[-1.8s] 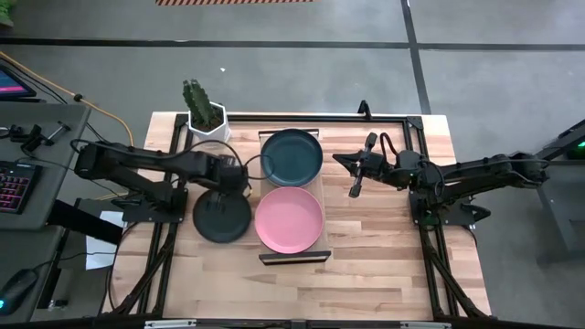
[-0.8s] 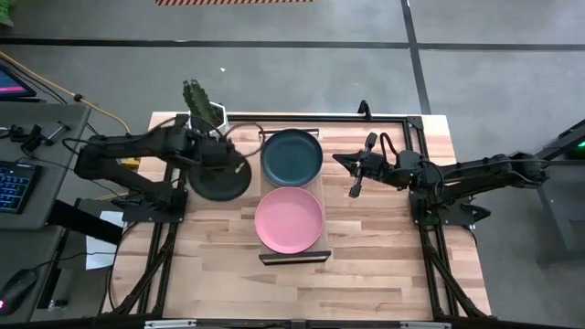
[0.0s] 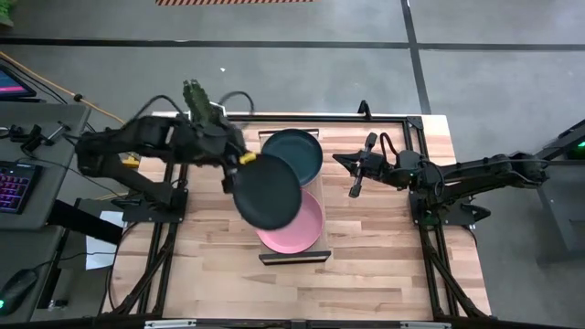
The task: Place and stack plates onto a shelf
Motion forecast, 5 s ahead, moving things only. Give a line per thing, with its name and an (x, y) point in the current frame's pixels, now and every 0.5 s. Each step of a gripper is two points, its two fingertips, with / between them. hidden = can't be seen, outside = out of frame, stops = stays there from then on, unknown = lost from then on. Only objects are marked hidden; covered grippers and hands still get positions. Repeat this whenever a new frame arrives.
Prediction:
dark gray plate: (267, 191) (282, 216) (282, 213) (285, 217) stops
robot's left gripper: (253, 153)/(253, 153) (276, 179)/(276, 179) (276, 179)/(276, 181) (276, 177)/(276, 182) (269, 166)/(271, 176) (265, 157)/(268, 165) (269, 180)/(269, 181) (263, 184)/(263, 184) (264, 188)/(264, 188) (266, 191)/(266, 191) (267, 192)/(267, 192)

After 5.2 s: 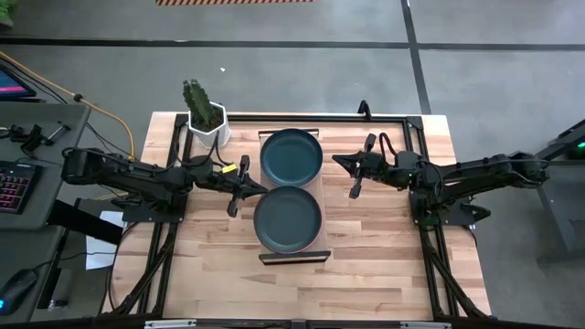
robot's left gripper: (268, 192)/(268, 192) (263, 174)/(263, 174) (250, 172)/(250, 172) (246, 188)/(246, 188) (237, 206)/(237, 206) (232, 207)/(232, 207) (232, 206)/(232, 206) stops
robot's right gripper: (332, 157)/(332, 157) (332, 157)/(332, 157) (332, 156)/(332, 156) (332, 157)/(332, 157) (332, 157)/(332, 157) (341, 162)/(341, 162) (353, 184)/(353, 184) (359, 188)/(359, 188) (359, 184)/(359, 184) (361, 184)/(361, 184) (369, 177)/(369, 177)

